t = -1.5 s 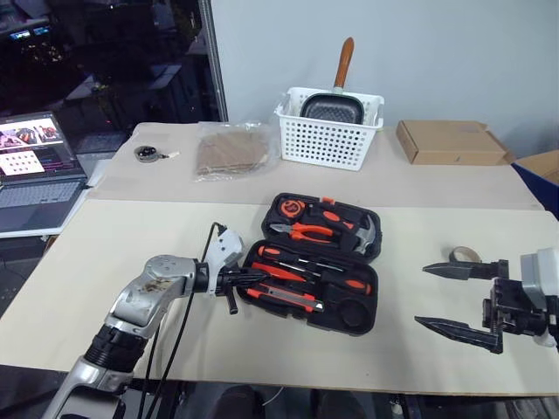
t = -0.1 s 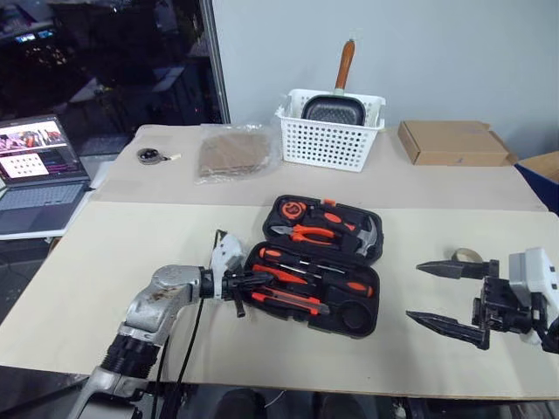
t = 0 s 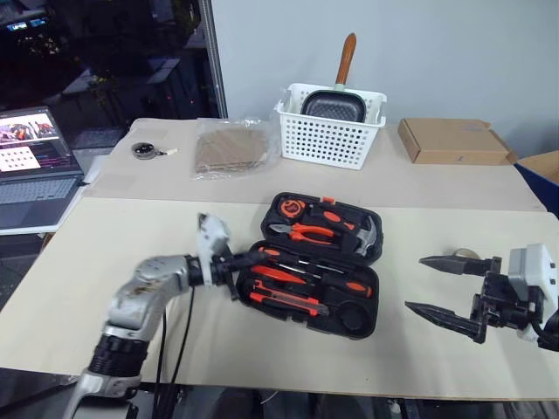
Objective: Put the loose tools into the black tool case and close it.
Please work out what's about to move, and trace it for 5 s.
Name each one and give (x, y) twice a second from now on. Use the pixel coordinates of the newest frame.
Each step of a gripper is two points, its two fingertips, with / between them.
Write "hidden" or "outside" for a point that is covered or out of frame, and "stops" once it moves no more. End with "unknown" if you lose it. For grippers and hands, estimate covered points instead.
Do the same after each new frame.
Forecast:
orange utility knife: (288, 299) (288, 300) (287, 301) (286, 302) (286, 301) (284, 298) (278, 293) (281, 293) (282, 291) stops
roll of black tape: (466, 259) (464, 259) (463, 259) (461, 258) (405, 293) (358, 319) (348, 305) (347, 299) (347, 308) stops
black tool case: (313, 264) (312, 264) (311, 264) (311, 264) (310, 264) (308, 262) (302, 258) (306, 257) stops
left gripper: (266, 253)/(266, 258) (275, 244)/(279, 263) (283, 235)/(291, 268) (286, 230)/(298, 274) (268, 233)/(282, 276) (251, 243)/(265, 284) (240, 268)/(246, 316) (240, 269)/(246, 316) (235, 257)/(246, 297) (223, 227)/(242, 253) (259, 205)/(263, 208)
right gripper: (418, 260)/(404, 302) (429, 259)/(417, 288) (440, 258)/(430, 274) (450, 254)/(443, 262) (399, 295)/(393, 303) (357, 326)/(351, 334) (347, 312)/(340, 322) (348, 306)/(342, 314) (346, 289)/(339, 300) (339, 229)/(328, 245) (362, 228)/(363, 232)

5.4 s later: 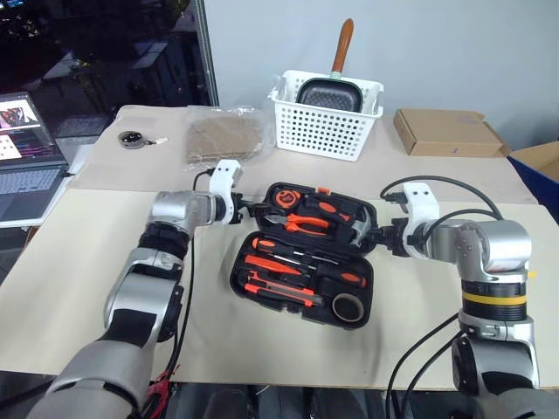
orange utility knife: (283, 290) (286, 289) (274, 272) hidden hidden hidden hidden hidden hidden hidden hidden
roll of black tape: (348, 308) (350, 305) (336, 275) hidden hidden hidden hidden hidden hidden hidden hidden
black tool case: (307, 255) (309, 253) (292, 226) (293, 245) (294, 274) (288, 278) (282, 252) (270, 235) (266, 230) (263, 227) (262, 227)
left gripper: (273, 206)/(274, 211) (273, 203)/(274, 210) (246, 187)/(248, 196) (220, 202)/(227, 217) (193, 224)/(204, 246) (206, 266)/(208, 301) (207, 276)/(210, 313) (217, 261)/(225, 293) (232, 251)/(242, 278) (241, 245)/(250, 271) (240, 246)/(249, 271)
right gripper: (362, 232)/(362, 237) (361, 226)/(362, 232) (341, 200)/(341, 212) (368, 230)/(364, 244) (399, 271)/(391, 288) (353, 347)/(352, 351) (327, 275)/(325, 279) (308, 245)/(303, 251) (302, 245)/(290, 256) (297, 245)/(283, 259) (297, 246)/(284, 259)

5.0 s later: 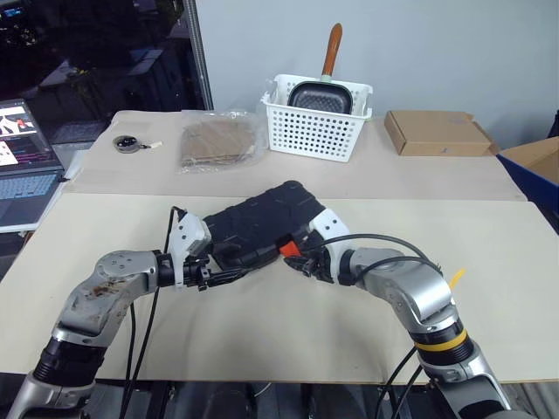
right gripper: (297, 246)/(284, 259) (292, 243)/(276, 253) (289, 246)/(266, 261) (295, 258)/(292, 261) (288, 254)/(285, 257) (288, 250)/(286, 252) (284, 247)/(282, 250) (280, 245)/(278, 248) (277, 242)/(274, 245) (276, 238)/(273, 241) (271, 235)/(268, 238)

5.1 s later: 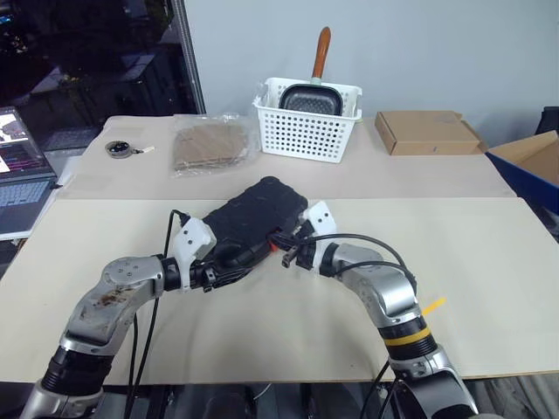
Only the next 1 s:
left gripper: (241, 245)/(252, 268) (223, 253)/(238, 279) (199, 261)/(221, 292)
right gripper: (270, 235)/(267, 237) (310, 244)/(300, 259) (360, 254)/(342, 285)

